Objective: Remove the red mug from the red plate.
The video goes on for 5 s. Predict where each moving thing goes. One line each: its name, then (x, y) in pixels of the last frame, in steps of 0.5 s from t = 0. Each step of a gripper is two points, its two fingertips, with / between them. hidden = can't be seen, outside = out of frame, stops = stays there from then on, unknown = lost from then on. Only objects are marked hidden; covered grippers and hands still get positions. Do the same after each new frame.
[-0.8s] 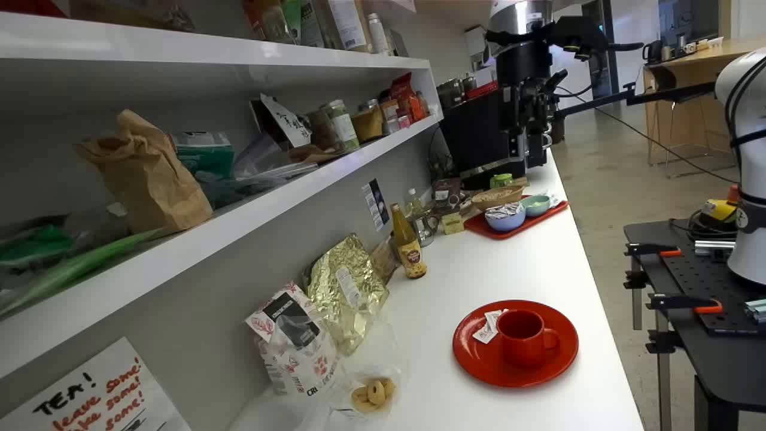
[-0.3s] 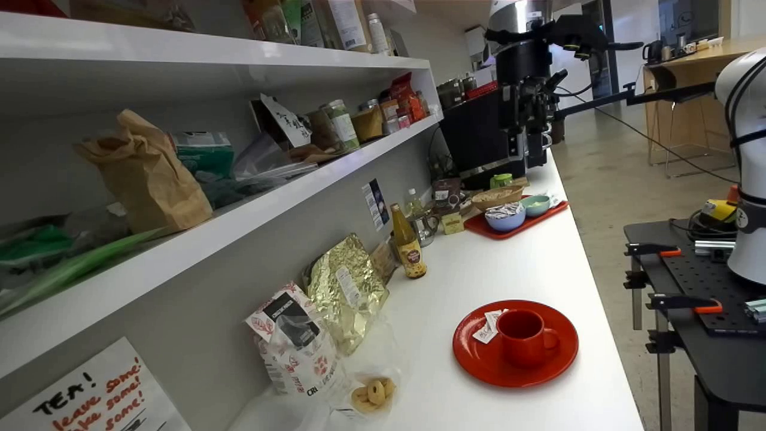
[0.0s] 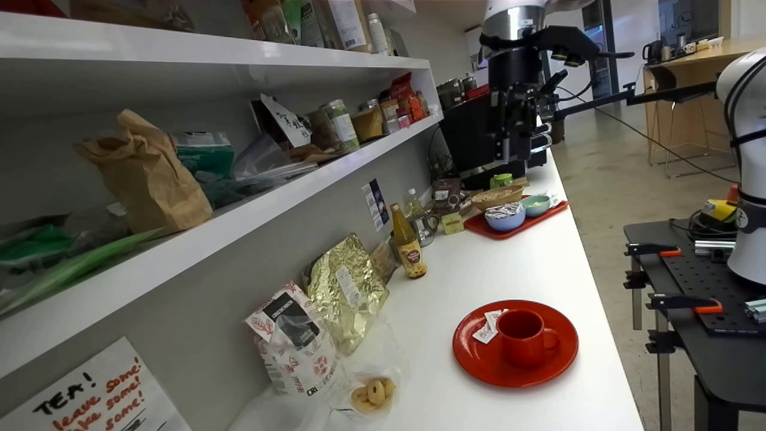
red mug: (524, 339) (524, 339) (524, 339) (524, 339) (524, 339) (524, 339) (524, 339) (524, 339) (524, 339) (521, 337) (509, 334)
gripper: (522, 160)/(501, 164) (490, 200)/(465, 210) (523, 248)/(500, 268) (545, 267)/(524, 292) (553, 288)/(530, 313) (540, 291)/(513, 312) (532, 291)/(505, 311) (536, 297)/(509, 318) (539, 307)/(520, 324) (532, 316)/(528, 319) (519, 315)/(517, 316)

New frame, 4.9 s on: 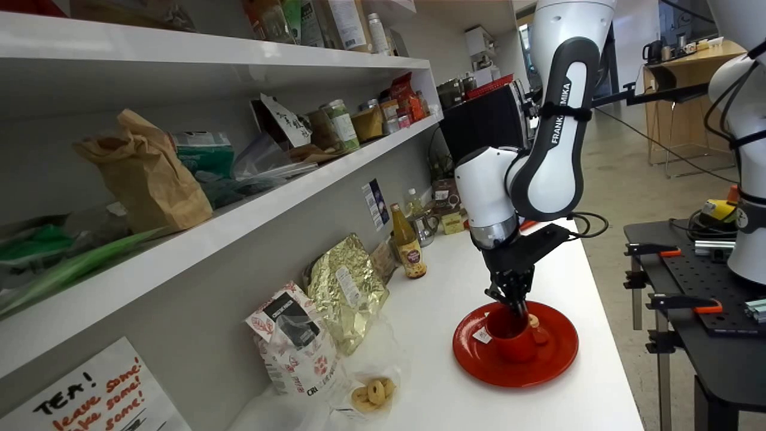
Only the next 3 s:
red mug: (513, 334) (483, 336) (480, 366) (480, 398) (491, 420) stops
gripper: (521, 314)/(519, 316) (494, 315)/(491, 317) (483, 334)/(480, 336) (493, 373)/(490, 375) (511, 400)/(507, 402) (515, 399)/(502, 406) (521, 393)/(495, 407)

